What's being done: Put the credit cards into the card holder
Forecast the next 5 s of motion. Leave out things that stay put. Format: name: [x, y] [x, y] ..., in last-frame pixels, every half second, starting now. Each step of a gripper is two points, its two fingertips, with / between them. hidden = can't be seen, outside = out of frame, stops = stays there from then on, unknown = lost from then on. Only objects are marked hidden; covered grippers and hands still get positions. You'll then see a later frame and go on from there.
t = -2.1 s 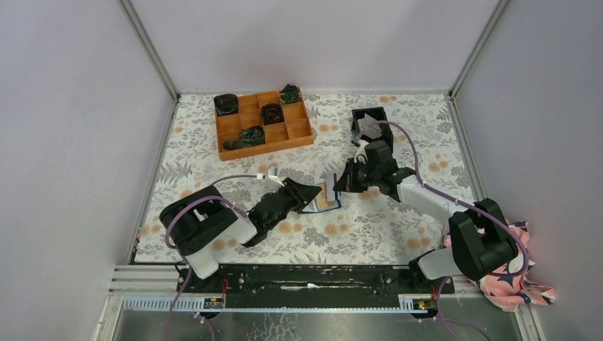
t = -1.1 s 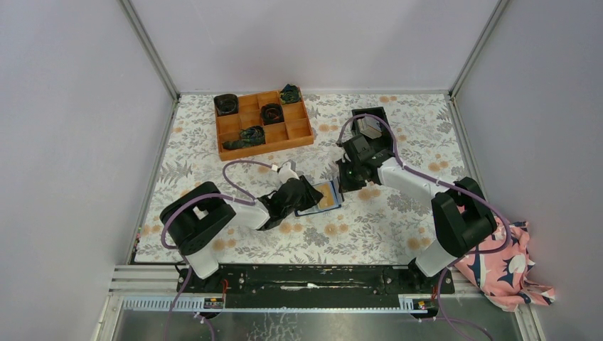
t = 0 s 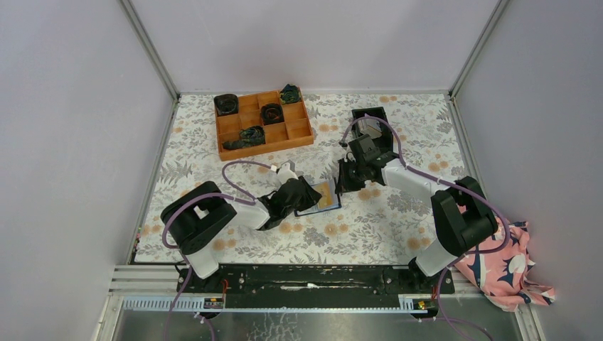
white card with black stripe: [335, 187] [325, 189] [314, 191] [306, 195] [308, 195] [312, 193] stops
robot's left gripper: [314, 195]/[319, 193] [306, 196]/[311, 193] [298, 197]/[303, 195] [285, 193]/[290, 190] [291, 192]/[295, 190] [300, 192]/[304, 190] [294, 200]/[298, 198] stops
robot's right gripper: [336, 191]/[336, 191] [330, 187]/[330, 187] [318, 190]/[318, 190] [308, 195]/[308, 195] [312, 193]/[312, 193] [317, 192]/[317, 192] [315, 193]/[315, 193] [316, 196]/[316, 196] [316, 197]/[316, 197] [317, 195]/[317, 195] [318, 193]/[318, 193]

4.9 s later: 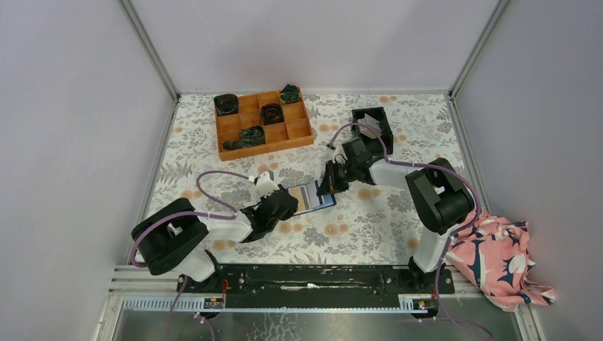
white card with black stripe: [314, 194] [314, 194] [313, 194] [312, 194] [311, 195] [311, 193] [310, 191] [308, 192] [306, 193] [302, 195] [301, 195]
robot's right gripper: [318, 193]/[318, 193] [318, 194]/[318, 194] [317, 194]/[317, 194] [316, 194]/[316, 194] [316, 194]/[316, 194] [317, 188]/[317, 188] [313, 192]/[313, 192] [311, 192]/[311, 192] [311, 192]/[311, 192] [306, 195]/[306, 195] [305, 196]/[305, 196]

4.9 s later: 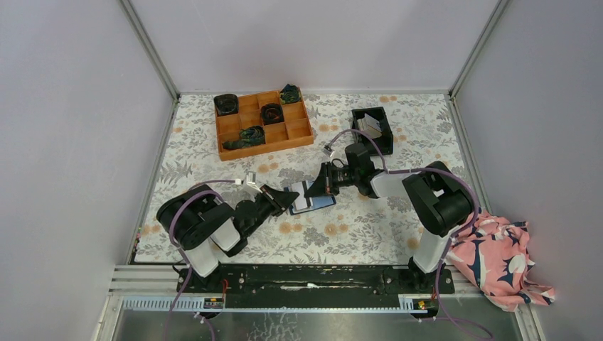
robot's right gripper: [305, 196]/[305, 196] [304, 196]/[306, 197] [311, 195]/[313, 196] [319, 194]/[322, 195] [325, 192]/[328, 192] stops

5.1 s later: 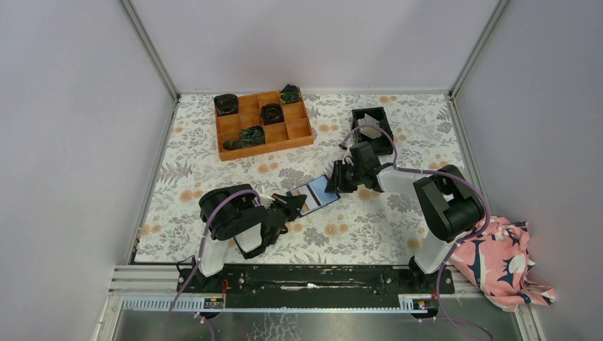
robot's right gripper: [326, 190]/[329, 191] [326, 190]/[329, 191] [326, 190]/[329, 190] [326, 190]/[329, 190] [329, 187]/[334, 187] [334, 182]/[339, 182] [337, 182]/[340, 182] [338, 182]/[338, 182] stops

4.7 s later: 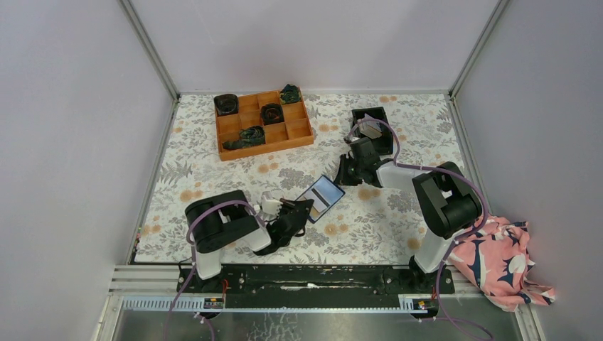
blue card holder: [320, 199] [320, 200] [319, 201] [320, 202] [319, 202] [318, 202] [317, 202] [314, 202] [313, 204] stops
white card with black stripe: [317, 201] [315, 203] [315, 203] [317, 206] [316, 206] [311, 202] [310, 202] [309, 202] [310, 205] [307, 207] [307, 209]
robot's right gripper: [335, 182]/[335, 182] [334, 183]/[334, 183] [334, 183]/[334, 183] [332, 183]/[332, 183] [331, 183]/[332, 183] [329, 183]/[330, 183] [329, 183]/[329, 183] [327, 184]/[327, 184] [327, 188]/[328, 188] stops

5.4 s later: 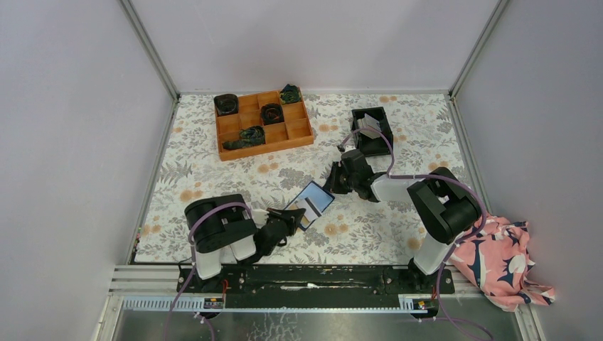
robot's right gripper: [324, 188]/[325, 188] [324, 188]/[325, 188] [324, 188]/[325, 188] [324, 189]/[325, 189] [324, 190]/[325, 190] [326, 194]/[331, 194] [330, 195]/[336, 194] [314, 221]/[314, 221] [305, 222]/[305, 222] [306, 221]/[306, 221] [308, 215]/[308, 215]

